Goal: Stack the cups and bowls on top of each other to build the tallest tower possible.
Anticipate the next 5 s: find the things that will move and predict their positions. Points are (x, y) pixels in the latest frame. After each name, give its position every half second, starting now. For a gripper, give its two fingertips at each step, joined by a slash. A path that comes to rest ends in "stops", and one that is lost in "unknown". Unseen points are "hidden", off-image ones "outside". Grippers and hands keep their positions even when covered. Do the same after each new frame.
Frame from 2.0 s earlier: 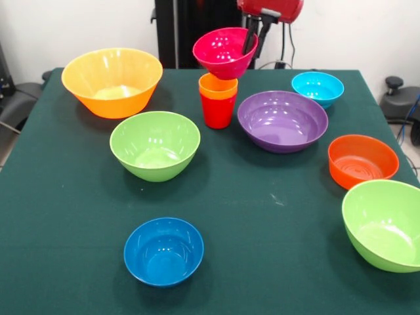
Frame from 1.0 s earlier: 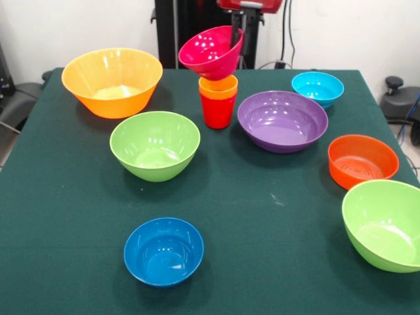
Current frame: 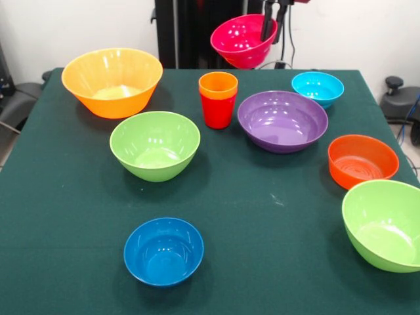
pink bowl: (244, 41) (229, 40) (212, 39) (205, 42) (202, 49) (202, 52) (210, 55) (221, 59) (218, 59) (208, 60) (208, 61)
gripper: (274, 43)/(274, 43) (258, 43)/(258, 43) (240, 44)/(240, 44) (233, 47)/(233, 47) (229, 55)/(229, 55) (229, 58)/(229, 58) (234, 59)/(234, 59) (247, 65)/(247, 65) (244, 65)/(244, 65) (233, 66)/(233, 66) (234, 68)/(234, 68)

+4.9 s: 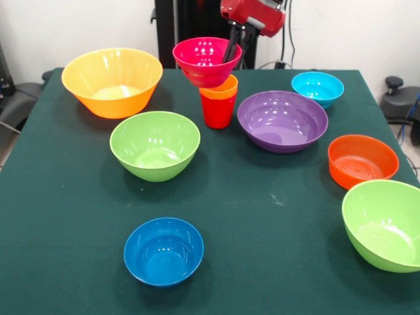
pink bowl: (207, 61) (208, 60) (207, 58) (207, 58) (207, 59) (208, 60) (214, 62) (223, 63) (225, 61) (224, 59) (218, 59)
gripper: (233, 67)/(233, 67) (234, 67)/(234, 67) (233, 65)/(233, 65) (234, 65)/(234, 65) (235, 64)/(235, 64) (234, 65)/(234, 65) (242, 67)/(242, 67) (250, 67)/(250, 67) (255, 66)/(255, 66) (252, 64)/(252, 64) (246, 63)/(246, 63)

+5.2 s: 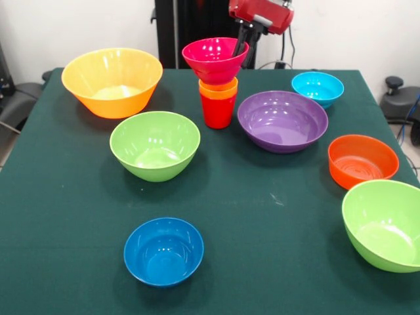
pink bowl: (216, 60) (205, 62) (203, 61) (203, 59) (204, 57) (210, 57) (213, 57) (214, 57) (215, 58) (218, 62) (219, 68)
gripper: (242, 65)/(242, 65) (230, 67)/(230, 67) (230, 67)/(230, 67) (229, 65)/(229, 65) (226, 61)/(226, 61) (236, 62)/(236, 62) (239, 63)/(239, 63) (239, 62)/(239, 62) (240, 63)/(240, 63) (243, 67)/(243, 67) (245, 72)/(245, 72)

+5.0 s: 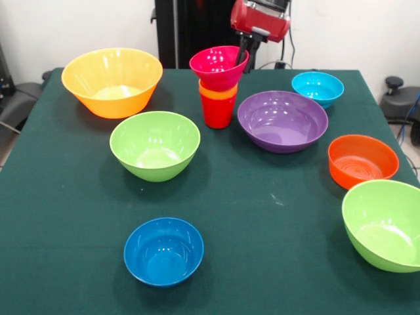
pink bowl: (219, 68) (221, 72) (216, 70) (211, 68) (211, 68) (210, 66) (211, 69) (217, 72) (220, 72) (213, 71) (209, 69)
gripper: (245, 72)/(245, 72) (246, 75)/(246, 75) (241, 75)/(241, 75) (236, 72)/(236, 72) (236, 71)/(236, 71) (234, 72)/(234, 72) (236, 73)/(236, 73) (243, 75)/(243, 75) (245, 77)/(245, 77) (238, 76)/(238, 76) (233, 75)/(233, 75)

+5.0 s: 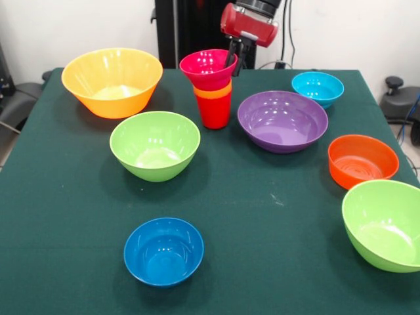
pink bowl: (209, 69) (216, 72) (214, 72) (214, 73) (215, 73) stops
gripper: (233, 75)/(233, 75) (241, 76)/(223, 70) (239, 76)/(220, 69) (241, 74)/(222, 67) (248, 69)/(228, 62) (251, 65)/(230, 58) (254, 65)/(232, 58) (259, 73)/(238, 67) (255, 76)/(234, 70) (249, 80)/(228, 73) (255, 86)/(233, 81)

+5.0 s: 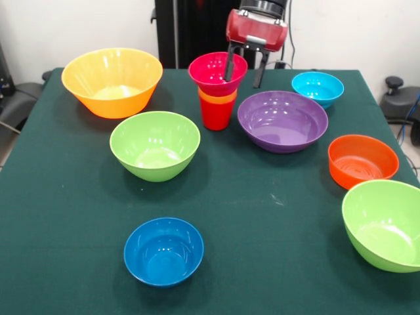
gripper: (255, 86)/(233, 81) (253, 90)/(232, 85) (253, 87)/(232, 83) (252, 82)/(231, 77) (250, 71)/(229, 66) (261, 60)/(238, 56) (275, 38)/(251, 33) (295, 36)/(269, 32) (301, 49)/(274, 45) (319, 65)/(292, 63) (333, 82)/(307, 81)

